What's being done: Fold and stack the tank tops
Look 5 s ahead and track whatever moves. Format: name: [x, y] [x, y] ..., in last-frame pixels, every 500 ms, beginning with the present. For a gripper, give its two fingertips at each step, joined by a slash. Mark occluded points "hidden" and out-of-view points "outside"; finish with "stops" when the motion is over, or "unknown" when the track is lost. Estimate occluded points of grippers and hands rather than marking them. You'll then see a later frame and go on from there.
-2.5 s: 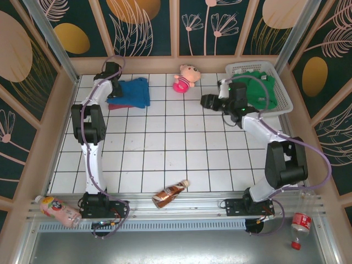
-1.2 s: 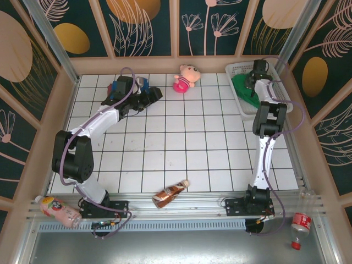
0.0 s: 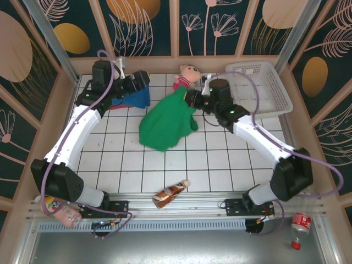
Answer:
green tank top: [168, 122] [171, 127] [174, 133] [177, 135] [181, 132] [184, 129] stops
robot's left gripper: [135, 82]/[148, 77] [137, 137]/[150, 132] [144, 148]/[154, 143] [154, 135]/[155, 135] [152, 115]/[152, 115] [161, 123]/[162, 123] [167, 117]/[168, 116] [150, 112]/[158, 109] [141, 117]/[151, 114] [141, 121]/[151, 118] [141, 122]/[151, 119]
robot's right gripper: [186, 95]/[186, 95] [200, 116]/[209, 118] [194, 145]/[203, 145] [195, 135]/[195, 135] [208, 88]/[208, 88] [201, 78]/[202, 78] [191, 99]/[198, 98] [163, 146]/[170, 141] [160, 156]/[163, 153] [164, 147]/[164, 146] [161, 156]/[163, 154]

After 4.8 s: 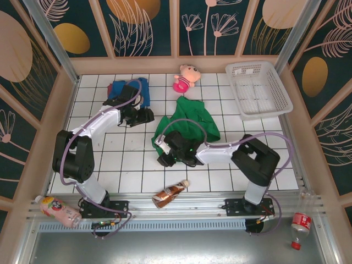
green tank top: [185, 131] [188, 129] [190, 127] [192, 126] [194, 125] [196, 124] [196, 127] [196, 132] [196, 136] stops
robot's left gripper: [141, 122]/[151, 119] [141, 123]/[151, 120] [143, 130]/[153, 128] [162, 150]/[171, 149] [176, 148]/[182, 146] [184, 135]/[184, 135] [174, 62]/[175, 62] [154, 50]/[155, 50] [165, 114]/[165, 114] [174, 103]/[177, 102] [172, 103]/[181, 101]
robot's right gripper: [160, 158]/[165, 153] [166, 149]/[166, 149] [201, 135]/[201, 135] [213, 140]/[213, 141] [212, 141]/[213, 141] [212, 136]/[212, 136] [225, 76]/[225, 76] [229, 53]/[229, 53] [207, 106]/[207, 106] [214, 109]/[214, 109] [217, 103]/[222, 104]

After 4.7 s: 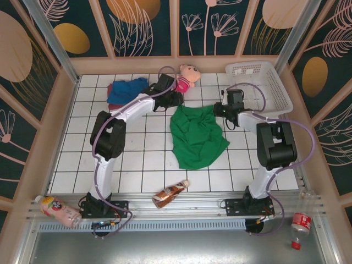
green tank top: [198, 137] [198, 137] [198, 137] [198, 137] [199, 137] [199, 137] [199, 137] [190, 109] [191, 76] [186, 65] [187, 82]
robot's left gripper: [173, 101]/[180, 100] [173, 110]/[182, 108] [176, 122]/[183, 119] [180, 128]/[188, 126] [180, 130]/[187, 128] [184, 127]/[187, 126] [182, 123]/[182, 123] [150, 72]/[150, 72] [134, 36]/[135, 36] [103, 17]/[104, 17] [127, 17]/[127, 17]
robot's right gripper: [216, 108]/[218, 108] [209, 102]/[215, 102] [199, 104]/[205, 104] [203, 111]/[205, 110] [207, 111]/[208, 111] [208, 112]/[208, 112] [211, 108]/[212, 108] [231, 84]/[232, 84] [248, 37]/[248, 37] [267, 38]/[268, 38] [253, 37]/[253, 37]

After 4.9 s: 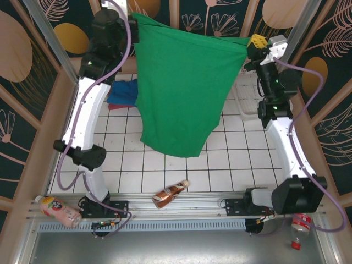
green tank top: [184, 85] [203, 62] [192, 94] [180, 125] [167, 136] [156, 136] [150, 139] [150, 139] [153, 139] [155, 139] [156, 139]
brown drink bottle: [169, 194] [169, 194] [169, 194] [169, 194] [162, 195] [154, 195] stops
robot's left gripper: [123, 15]/[124, 15] [133, 23]/[134, 24] [126, 111]/[127, 111] [112, 133]/[112, 133] [101, 124]/[101, 124] [99, 121]/[99, 121] [93, 124]/[95, 124] [92, 122]/[101, 121] [117, 156]/[125, 152] [122, 160]/[128, 156] [124, 156]/[128, 153]
robot's right gripper: [254, 36]/[255, 36] [254, 51]/[254, 50] [204, 150]/[204, 149] [185, 178]/[185, 178] [159, 176]/[159, 176] [136, 184]/[136, 183] [131, 185]/[130, 175] [175, 135]/[181, 128] [192, 126]/[198, 125] [201, 126]/[207, 127] [202, 126]/[207, 127]

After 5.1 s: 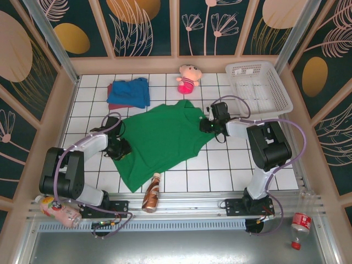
robot's left gripper: [124, 155]/[128, 153] [125, 151]/[127, 150] [125, 152]/[128, 151] [126, 151]/[129, 149] [128, 150]/[128, 149] [119, 153]/[120, 152] [111, 154]/[111, 154] [109, 151]/[114, 149] [123, 167]/[129, 163] [121, 163]/[123, 162] [116, 161]/[122, 159]
robot's right gripper: [202, 126]/[208, 127] [204, 127]/[209, 127] [205, 127]/[209, 127] [205, 127]/[209, 127] [205, 127]/[209, 127] [206, 127]/[210, 127] [206, 127]/[210, 127] [207, 129]/[211, 130] [202, 126]/[207, 127] [205, 130]/[208, 131] [208, 132]/[213, 133]

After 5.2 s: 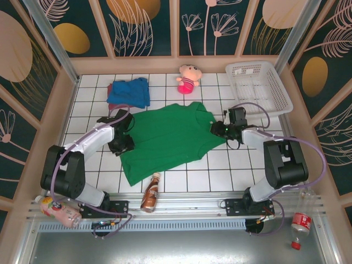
robot's left gripper: [122, 153]/[129, 150] [130, 155]/[135, 153] [124, 147]/[131, 145] [119, 170]/[127, 165] [122, 175]/[129, 171] [123, 171]/[130, 167] [123, 176]/[130, 171] [123, 176]/[126, 174] [124, 176]/[126, 174] [125, 176]/[126, 175] [124, 173]/[124, 173]
robot's right gripper: [212, 129]/[217, 131] [211, 131]/[215, 133] [210, 130]/[215, 132] [220, 131]/[227, 135] [220, 138]/[226, 141] [220, 137]/[225, 140] [218, 137]/[222, 139] [196, 147]/[204, 148] [191, 154]/[199, 153] [186, 161]/[191, 158] [189, 149]/[189, 149]

